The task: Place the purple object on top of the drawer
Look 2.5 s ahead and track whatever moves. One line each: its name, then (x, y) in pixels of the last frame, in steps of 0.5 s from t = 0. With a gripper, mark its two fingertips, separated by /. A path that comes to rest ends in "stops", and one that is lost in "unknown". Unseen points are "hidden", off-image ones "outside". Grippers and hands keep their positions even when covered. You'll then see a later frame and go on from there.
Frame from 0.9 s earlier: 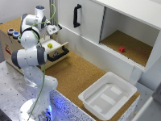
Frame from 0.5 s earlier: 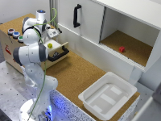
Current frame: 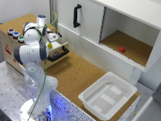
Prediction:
gripper: (45, 44)/(38, 47) (46, 45)/(39, 48) (44, 46)/(41, 48) (44, 40)/(41, 42) (41, 29)/(38, 31) (37, 26)/(35, 28)

